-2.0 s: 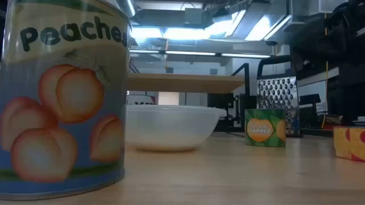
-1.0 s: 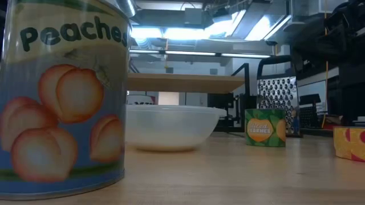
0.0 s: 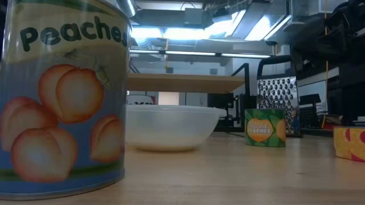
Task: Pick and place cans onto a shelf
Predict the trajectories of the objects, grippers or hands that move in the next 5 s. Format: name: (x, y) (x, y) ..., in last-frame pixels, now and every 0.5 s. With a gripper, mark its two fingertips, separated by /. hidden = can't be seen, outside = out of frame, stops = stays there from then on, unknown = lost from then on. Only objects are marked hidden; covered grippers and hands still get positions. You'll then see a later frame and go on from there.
robot's left gripper: (84, 30)/(81, 29) (90, 17)/(86, 12) (94, 3)/outside outside (115, 24)/(110, 17) (64, 69)/(57, 63) (51, 96)/(42, 94) (49, 110)/(39, 110) (47, 110)/(42, 110) (50, 109)/(49, 109) (74, 62)/(74, 62)
robot's right gripper: (295, 46)/(293, 48) (297, 40)/(291, 45) (299, 37)/(289, 46) stops

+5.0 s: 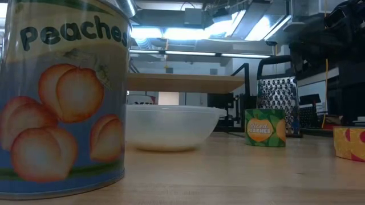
robot's left gripper: (74, 62)/(74, 62) (118, 12)/(118, 12) (114, 37)/(114, 37) (116, 45)/(116, 45) (113, 55)/(113, 55) (115, 56)/(116, 55) (117, 56)/(117, 55) (122, 54)/(122, 53) (136, 44)/(137, 42) (153, 21)/(153, 15) (159, 25)/(162, 19)

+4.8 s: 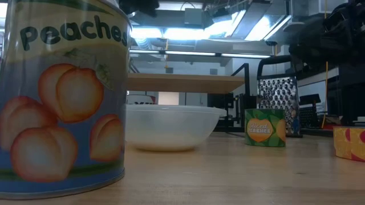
white mixed fruit can: (136, 120) (136, 120) (136, 120) (135, 120) (135, 120) (135, 120) (133, 109) (136, 86) (156, 58) (161, 37) (148, 28)
robot's left gripper: (156, 17)/(158, 9) (161, 51)/(165, 47) (148, 83)/(152, 82) (147, 96)/(151, 97) (143, 104)/(146, 106) (143, 105)/(144, 105) (143, 93)/(143, 93) (142, 70)/(142, 70) (153, 39)/(153, 39) (164, 13)/(163, 13) (140, 20)/(140, 20)

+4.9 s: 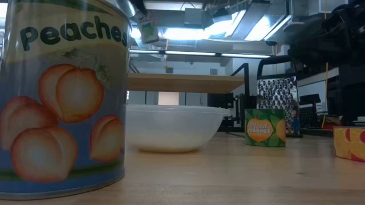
robot's left gripper: (145, 15)/(145, 15) (129, 43)/(129, 43) (120, 60)/(120, 60) (120, 61)/(119, 60) (120, 62)/(119, 61) (122, 57)/(121, 57) (132, 36)/(132, 35) (130, 8)/(128, 5) (129, 9)/(126, 4) outside outside
robot's right gripper: (297, 45)/(288, 53) (297, 45)/(288, 53) (297, 45)/(288, 53) (297, 45)/(288, 53) (297, 45)/(288, 53) (297, 45)/(288, 53) (297, 45)/(288, 53) (301, 20)/(290, 30) (299, 1)/(288, 13) outside (275, 4)/(261, 19)

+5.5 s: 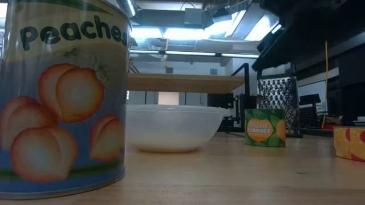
green sliced peaches can: (265, 128) (265, 128) (264, 128) (262, 128) (236, 79) (196, 15) (168, 20) (149, 43) (147, 70) (149, 73) (150, 73)
robot's left gripper: outside outside outside outside outside (79, 16)/(71, 11) stops
robot's right gripper: (263, 63)/(253, 71) (263, 101)/(257, 103) (261, 116)/(257, 117) (258, 118)/(258, 118) (251, 75)/(251, 75) outside (170, 7)/(170, 7) (148, 33)/(148, 33) (144, 59)/(144, 59) (147, 63)/(147, 63) (147, 63)/(147, 63)

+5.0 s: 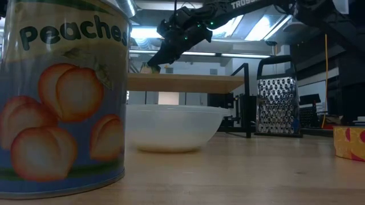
short yellow and red can: (359, 144) (359, 144) (359, 144) (359, 144) (359, 144) (359, 144) (359, 144) (359, 144) (359, 144) (358, 143) (349, 143)
robot's left gripper: (81, 15)/(73, 10) (81, 15)/(73, 10) (81, 15)/(73, 10) (81, 15)/(73, 10) (80, 18)/(72, 12) (81, 32)/(73, 28) stops
robot's right gripper: (147, 63)/(147, 63) (147, 63)/(147, 63) (147, 62)/(147, 64) (150, 36)/(150, 39) (196, 4)/(191, 13) outside/(248, 15) outside/(354, 59) outside outside outside outside

